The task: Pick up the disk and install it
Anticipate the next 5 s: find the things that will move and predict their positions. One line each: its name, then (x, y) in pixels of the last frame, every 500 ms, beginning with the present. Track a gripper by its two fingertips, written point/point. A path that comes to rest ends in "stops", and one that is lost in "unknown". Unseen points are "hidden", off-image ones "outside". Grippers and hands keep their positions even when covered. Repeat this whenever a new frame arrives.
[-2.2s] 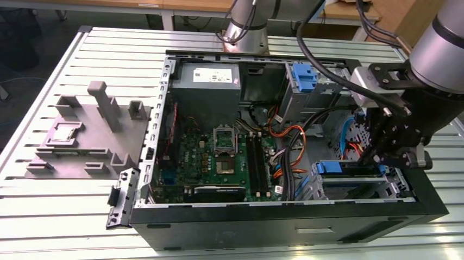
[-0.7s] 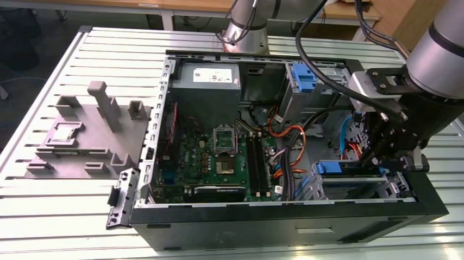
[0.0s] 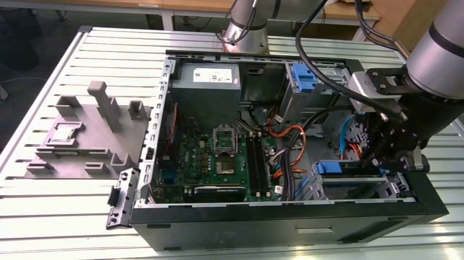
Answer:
gripper: (368, 160)/(370, 164) (369, 156)/(372, 164) (370, 157)/(372, 160) (371, 158)/(371, 159) (371, 158)/(371, 159) (370, 158)/(370, 159) (369, 158)/(369, 159) (369, 158)/(369, 159) (367, 158)/(367, 159) (368, 157)/(368, 157) (373, 151)/(373, 151)

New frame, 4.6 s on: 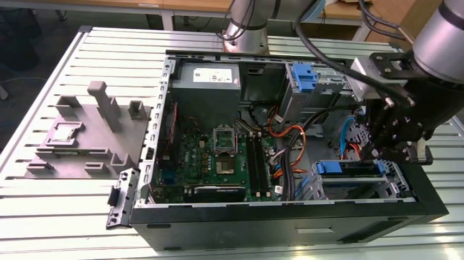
gripper: (369, 156)/(369, 156) (373, 150)/(373, 151) (371, 149)/(371, 149) (370, 149)/(371, 149) (370, 149)/(370, 149) (370, 149)/(370, 149) (373, 147)/(373, 147) (373, 145)/(374, 145) (373, 143)/(373, 143) (372, 142)/(372, 142) (371, 135)/(371, 135)

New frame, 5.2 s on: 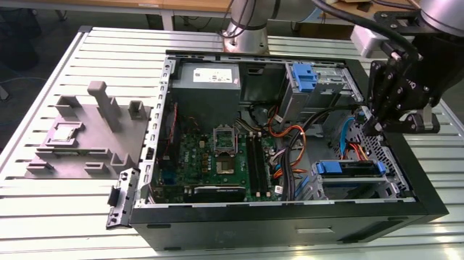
gripper: (371, 133)/(371, 133) (372, 126)/(372, 126) (368, 118)/(368, 118) (365, 114)/(365, 114) (363, 115)/(363, 115) (362, 114)/(364, 116) (361, 110)/(364, 116) (360, 108)/(364, 114) (360, 112)/(364, 118) (358, 116)/(362, 122) (356, 119)/(360, 125)

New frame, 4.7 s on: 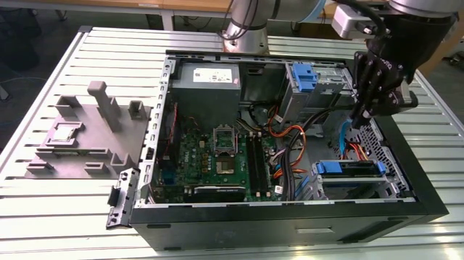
gripper: (357, 118)/(361, 123) (355, 120)/(359, 126) (355, 122)/(358, 128) (356, 124)/(358, 127) (357, 125)/(359, 128) (358, 128)/(360, 131) (360, 131)/(361, 134) (357, 135)/(358, 138) (354, 139)/(356, 141) (356, 145)/(358, 148) (358, 149)/(359, 152)

